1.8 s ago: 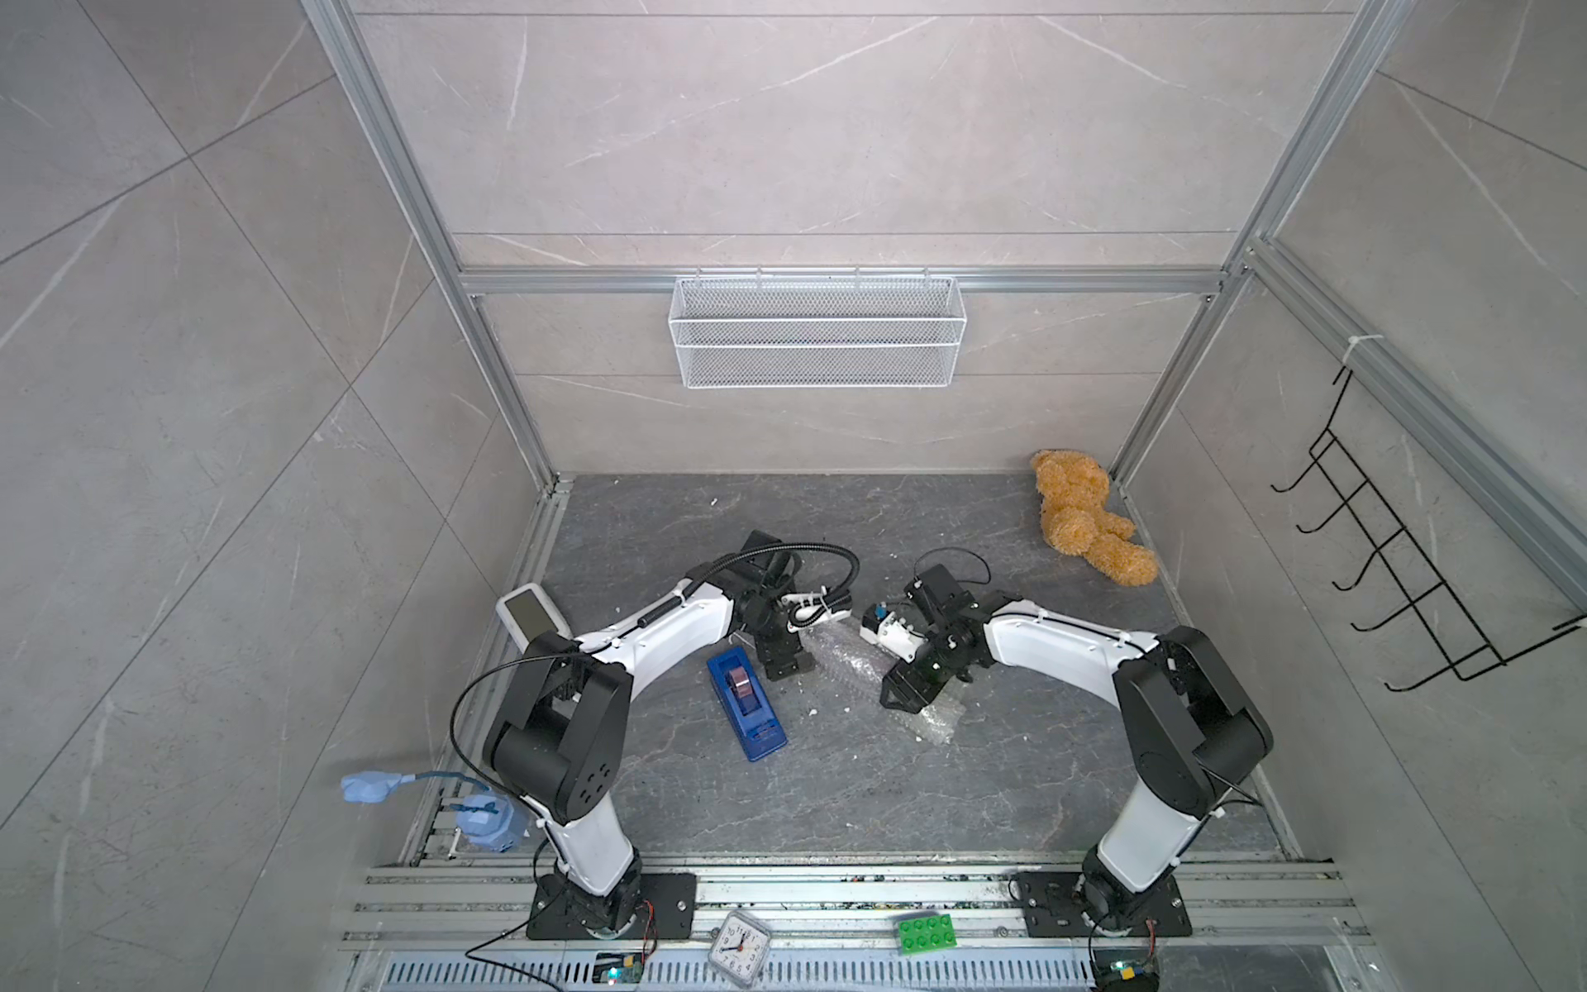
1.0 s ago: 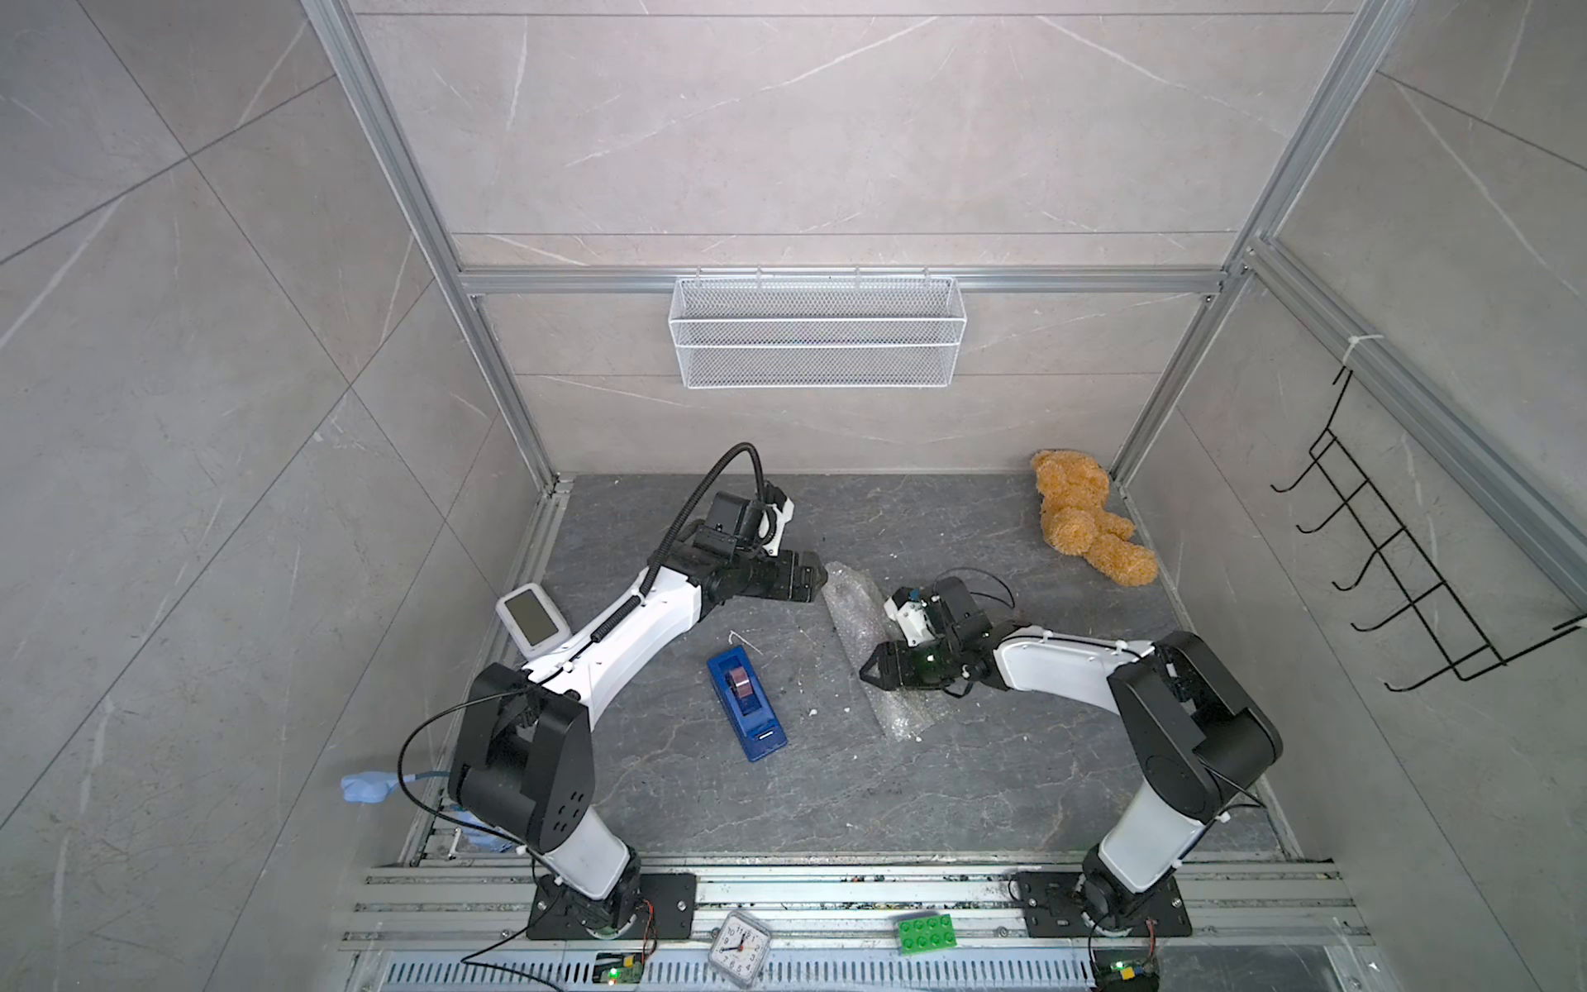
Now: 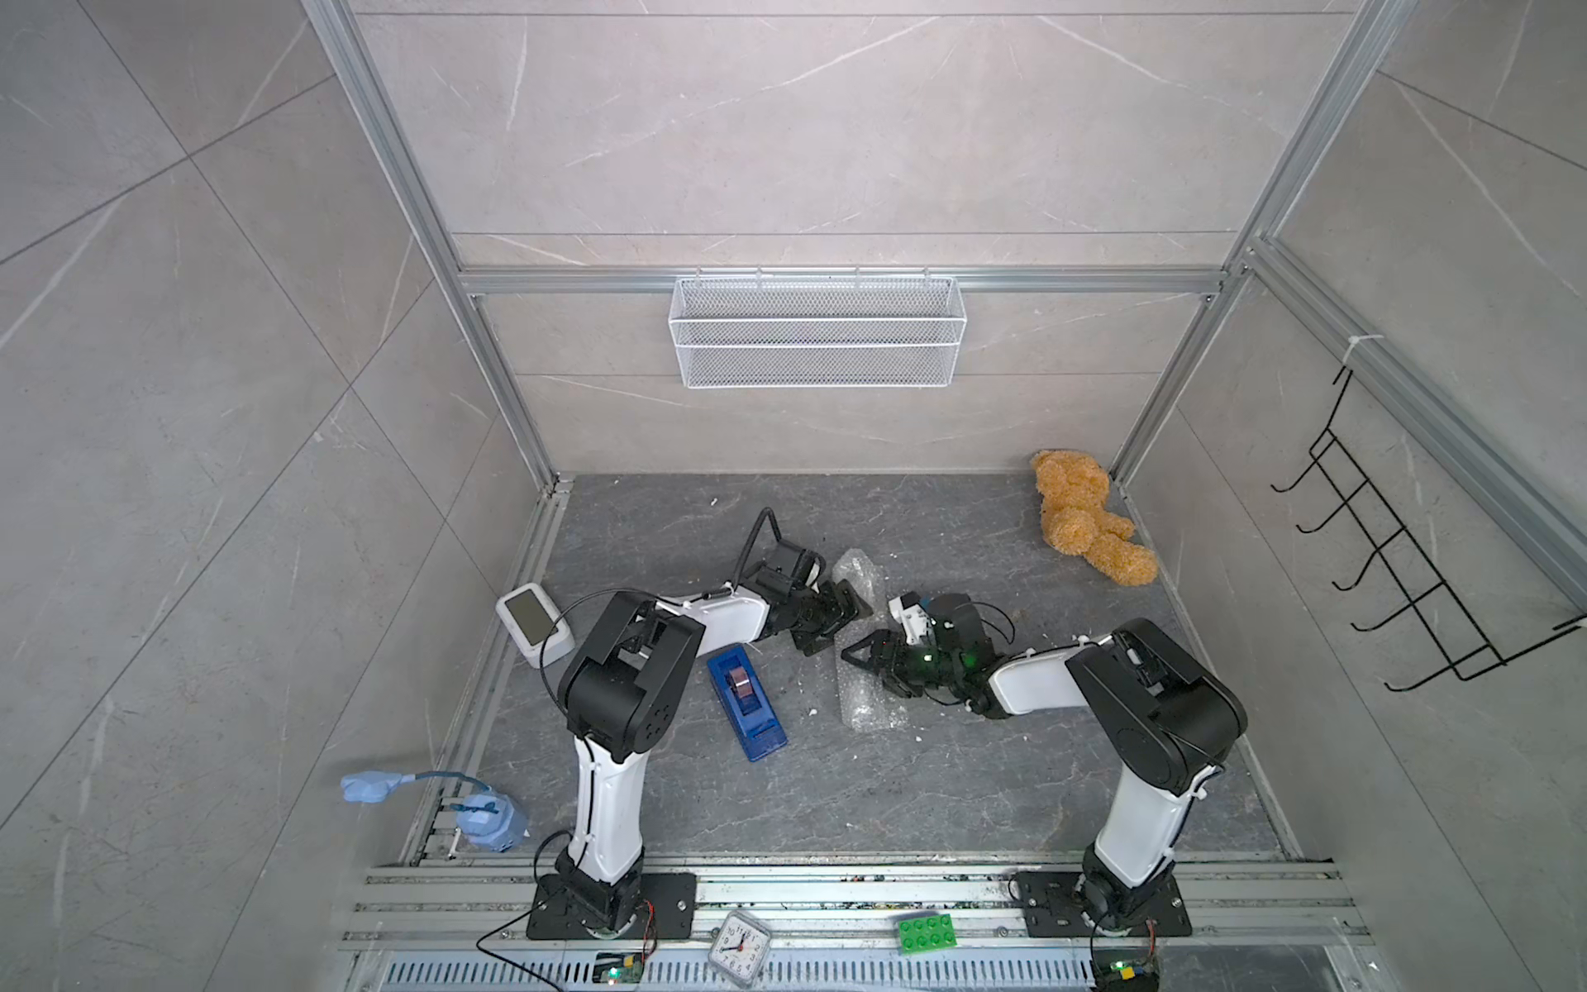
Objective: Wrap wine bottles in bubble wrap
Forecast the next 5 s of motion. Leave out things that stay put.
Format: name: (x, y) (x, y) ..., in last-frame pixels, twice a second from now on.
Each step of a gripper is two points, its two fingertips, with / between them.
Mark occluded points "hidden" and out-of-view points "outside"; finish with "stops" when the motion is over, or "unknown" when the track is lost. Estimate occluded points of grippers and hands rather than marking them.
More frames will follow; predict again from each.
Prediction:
blue tape dispenser: (746, 702) (746, 702) (746, 702) (746, 702) (746, 702) (746, 702) (746, 702) (746, 702) (746, 702) (750, 695) (759, 672)
robot's left gripper: (840, 638)/(873, 612) (847, 634)/(872, 619) (843, 626)/(871, 616) (853, 609)/(884, 610) (849, 605)/(890, 613) (848, 597)/(891, 607) (791, 602)/(839, 611) (660, 687)/(700, 671) (694, 730)/(712, 715) (713, 716)/(727, 702) (723, 675)/(737, 662)
robot's right gripper: (842, 656)/(861, 672) (846, 651)/(871, 673) (878, 642)/(915, 660) (944, 616)/(1008, 621) (1038, 609)/(1115, 621) (1003, 621)/(1073, 626) (928, 663)/(982, 658) (809, 739)/(844, 716) (796, 749)/(814, 737) (770, 761)/(783, 750) (759, 722)/(771, 713)

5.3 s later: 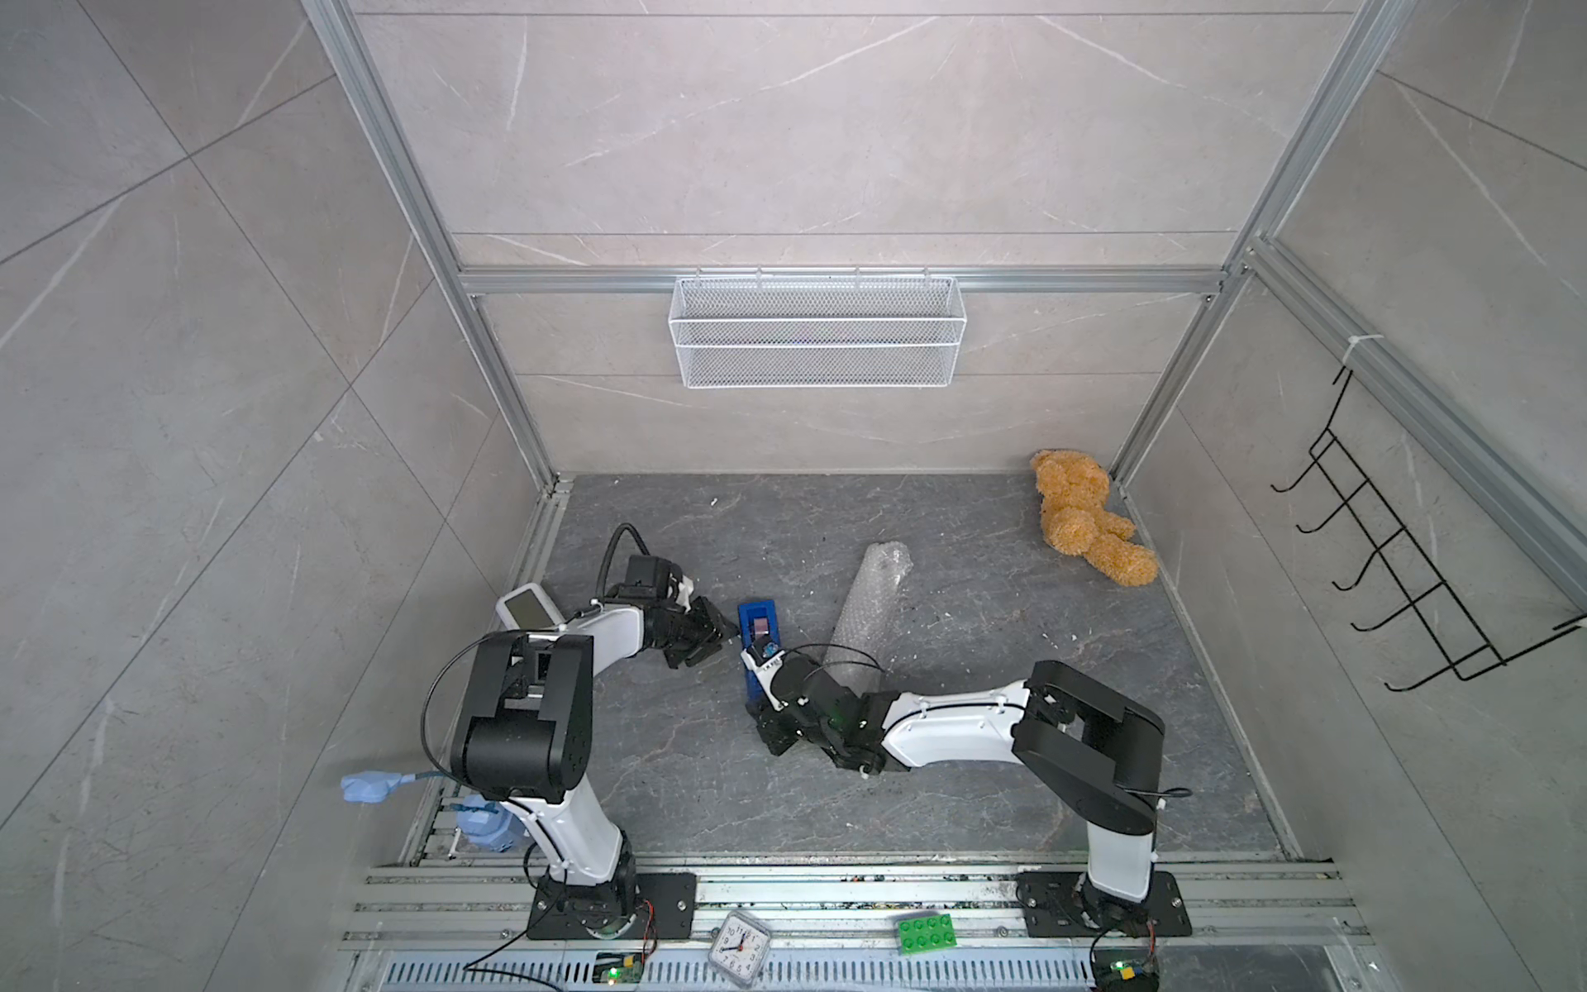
robot's left gripper: (722, 645)/(739, 631) (713, 692)/(735, 677) (750, 704)/(764, 693) (764, 690)/(776, 680) (758, 693)/(770, 685) (755, 712)/(766, 703) (759, 710)/(772, 700) (763, 700)/(775, 689) stops
robot's right gripper: (747, 708)/(761, 697) (772, 708)/(791, 694) (786, 688)/(802, 680) (785, 687)/(800, 679) (799, 674)/(812, 669) (785, 671)/(796, 666) (784, 674)/(795, 669) (781, 677)/(791, 672) (785, 681)/(796, 676) stops

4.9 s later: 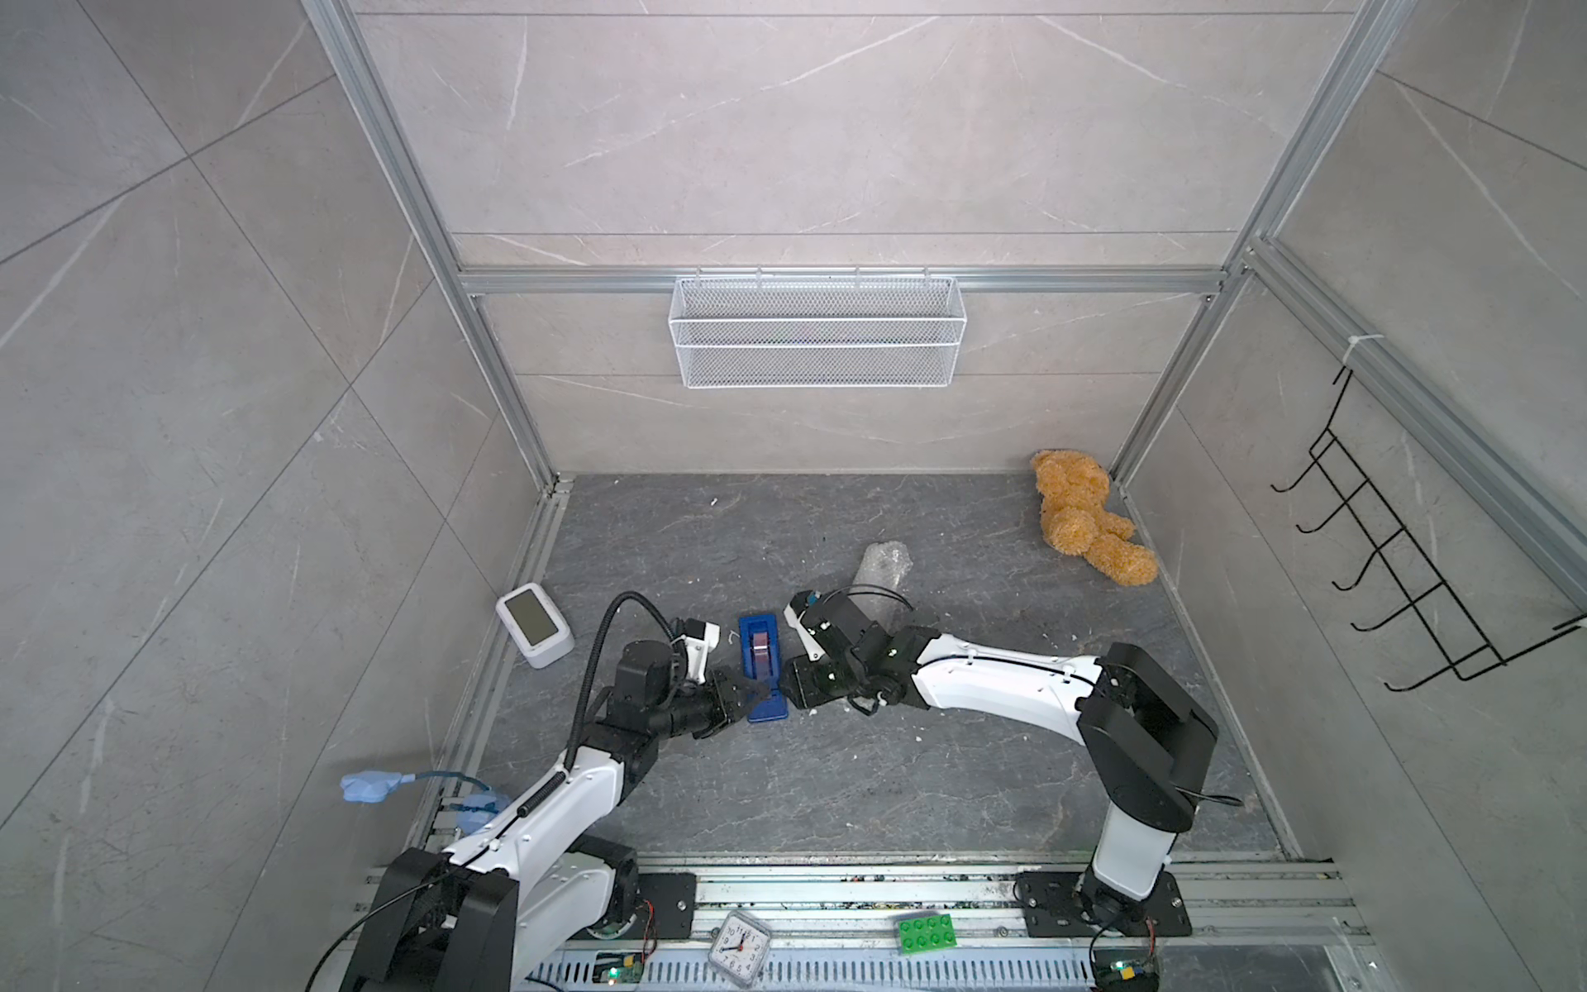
robot's left gripper: (767, 691)/(768, 690) (770, 690)/(771, 689) (771, 691)/(772, 690) (769, 704)/(770, 704) (765, 722)/(766, 721) (766, 736)/(767, 735) (756, 739)/(758, 738) (739, 737)/(741, 736) (725, 751)/(727, 750) (728, 685)/(730, 685) (779, 689)/(780, 690)
robot's right gripper: (779, 687)/(801, 679) (779, 731)/(796, 723) (760, 719)/(773, 715) (754, 720)/(765, 715) (757, 721)/(774, 714) (784, 696)/(803, 688) (759, 681)/(779, 673) (762, 691)/(780, 683) (772, 701)/(794, 690) (806, 689)/(836, 676) (867, 651)/(903, 634)

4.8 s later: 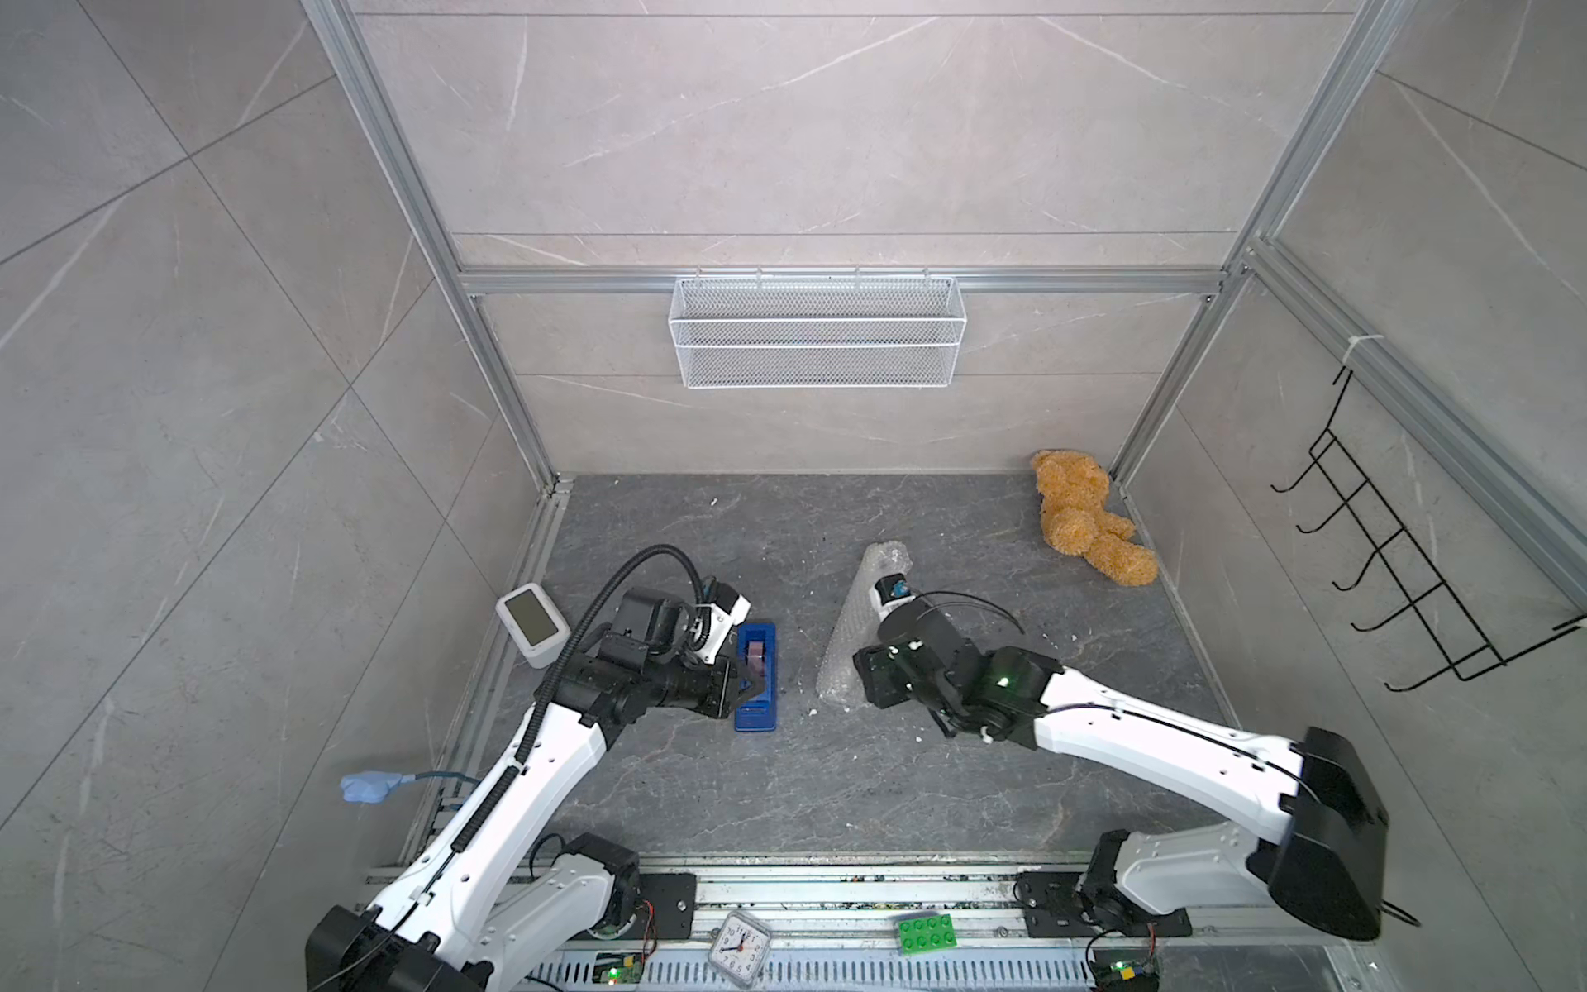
robot's left gripper: (761, 685)/(763, 685) (794, 688)/(795, 690) (796, 703)/(796, 705) (799, 707)/(799, 709) (801, 704)/(801, 706) (800, 707)/(800, 709) (799, 707)/(799, 709) (798, 708)/(798, 710) (793, 690)/(801, 720) (802, 652)/(825, 670) (840, 616)/(886, 651)
robot's right gripper: (855, 660)/(890, 649) (836, 691)/(860, 659) (792, 694)/(811, 665) (783, 674)/(809, 658) (778, 674)/(794, 666) (797, 675)/(806, 669) (804, 687)/(812, 682) (814, 683)/(815, 682) (833, 671)/(834, 670) (930, 637)/(932, 636) (1004, 662)/(1006, 662)

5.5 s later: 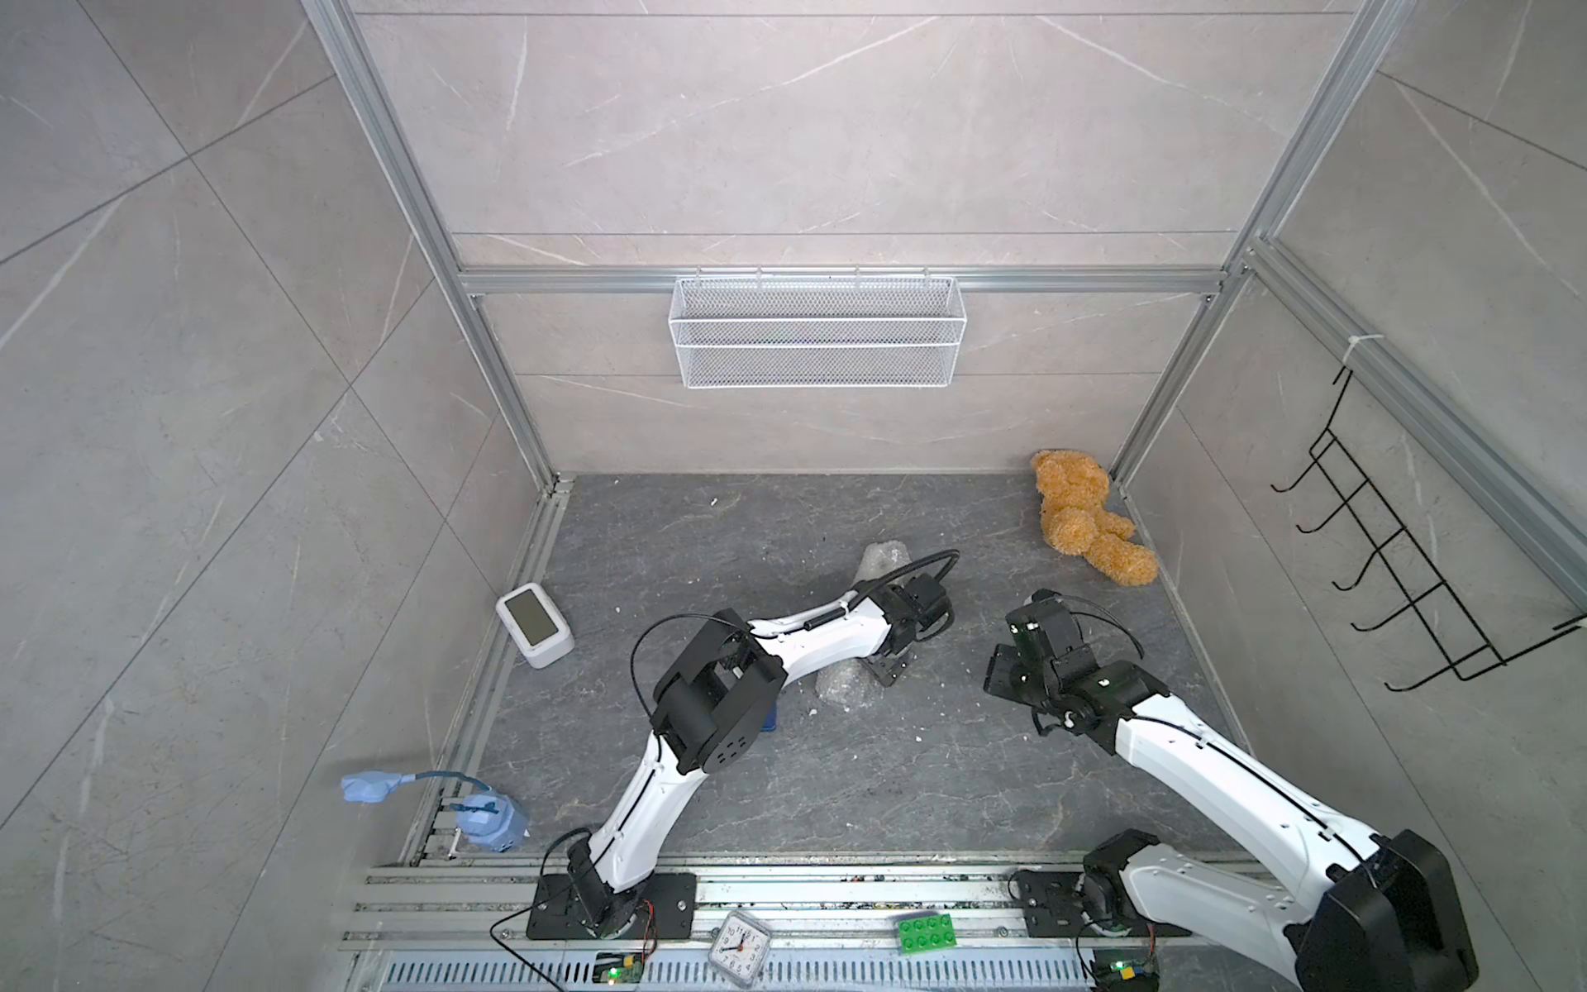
bubble-wrapped bottle: (868, 627) (868, 627) (867, 627) (859, 623) (860, 636) (870, 647) (870, 654) (866, 656) (857, 655) stops
robot's left gripper: (838, 620)/(880, 660) (837, 622)/(881, 661) (839, 632)/(882, 671) (836, 636)/(871, 667) (833, 659)/(865, 676) (854, 681)/(886, 680) (864, 685)/(895, 678) (845, 686)/(883, 677) (829, 684)/(866, 676) stops
robot's right gripper: (1002, 668)/(1004, 668) (989, 669)/(991, 669) (989, 669)/(991, 669) (985, 674)/(987, 675) (971, 675)/(973, 676) (967, 674)/(969, 675) (947, 671)/(948, 672) (915, 644)/(916, 644) (891, 630)/(892, 631) (898, 621)/(899, 621) (880, 615)/(882, 615)

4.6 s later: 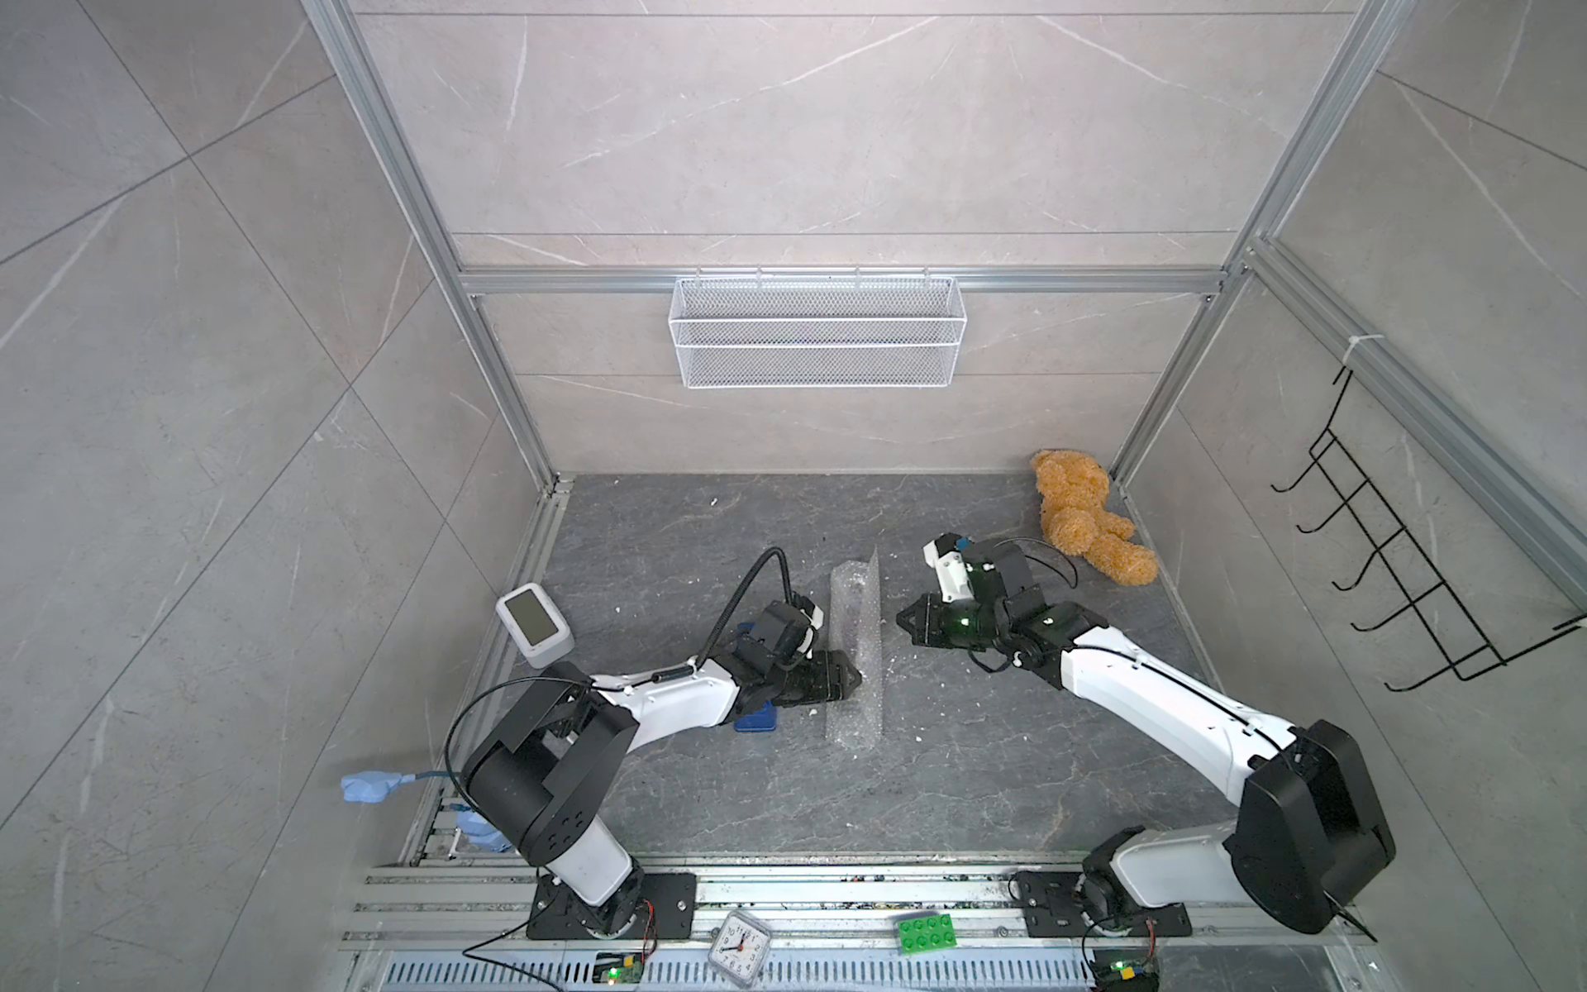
robot's right gripper: (897, 619)/(899, 619) (874, 609)/(876, 609) (833, 606)/(834, 606) (835, 605)/(837, 605) (843, 621)/(844, 621) (846, 629)/(848, 629) (843, 619)/(845, 619) (858, 627)/(859, 627) (854, 630)/(859, 633) (850, 631)/(872, 639) (847, 621)/(882, 632)

